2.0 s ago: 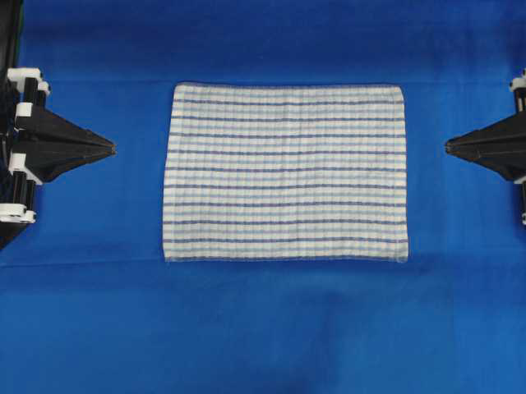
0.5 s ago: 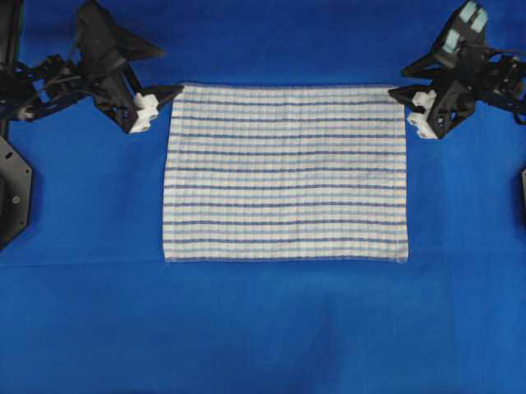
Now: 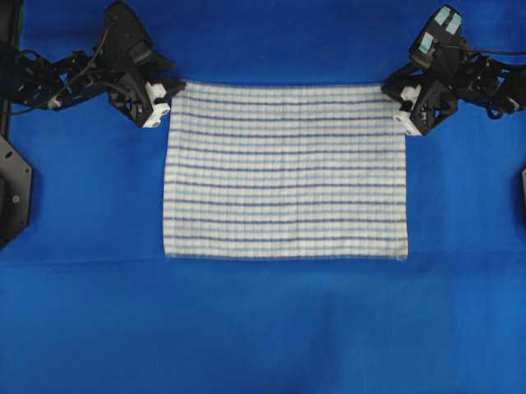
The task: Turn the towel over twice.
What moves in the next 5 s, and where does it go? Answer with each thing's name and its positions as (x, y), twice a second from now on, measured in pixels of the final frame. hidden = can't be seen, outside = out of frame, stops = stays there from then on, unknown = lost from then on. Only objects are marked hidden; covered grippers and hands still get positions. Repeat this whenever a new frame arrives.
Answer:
blue-striped white towel: (285, 171) (284, 145) (283, 120) (284, 87) (287, 51) (290, 53) (285, 123) (279, 153) (282, 174) (282, 181) (282, 183)
robot's left gripper: (169, 70) (164, 76) (155, 33) outside outside (122, 18) (129, 135) (133, 210) (155, 244) (154, 245) (155, 194)
robot's right gripper: (398, 86) (399, 85) (405, 40) outside outside (459, 12) (433, 126) (413, 209) (411, 243) (406, 245) (403, 203)

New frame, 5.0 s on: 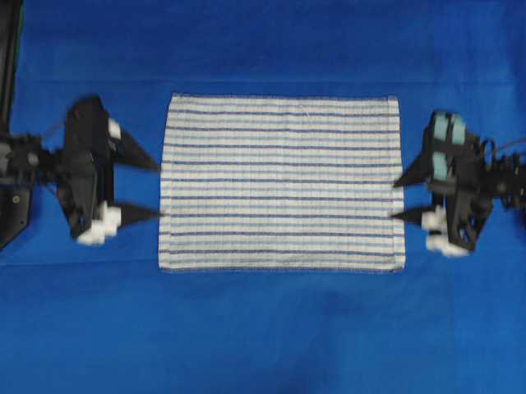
blue-striped white towel: (282, 183) (282, 183) (282, 183) (282, 183) (282, 182) (281, 158) (286, 96) (289, 51) (290, 38) (288, 88) (282, 133)
robot's left gripper: (155, 191) (147, 118) (152, 97) (171, 90) (170, 99) (167, 73) (167, 7) outside outside (145, 85) (147, 180)
robot's right gripper: (403, 201) (410, 123) (407, 95) (398, 98) (394, 102) (400, 86) (416, 10) outside outside (432, 86) (416, 168)

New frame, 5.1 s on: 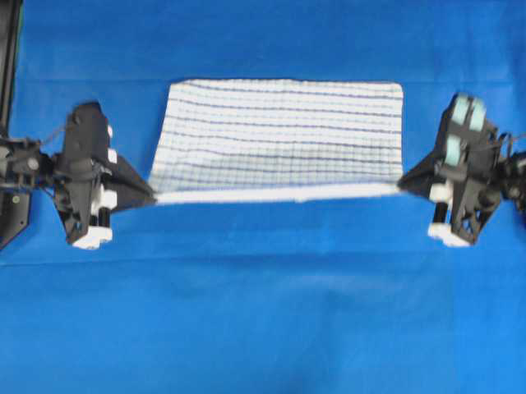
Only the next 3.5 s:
blue-striped white towel: (280, 142) (281, 168) (281, 172) (282, 177) stops
robot's left gripper: (149, 195) (162, 232) (166, 253) (169, 236) (144, 154) (79, 132) (50, 143) (55, 147)
robot's right gripper: (412, 186) (407, 236) (408, 247) (405, 215) (435, 151) (500, 106) (498, 128) (486, 148)

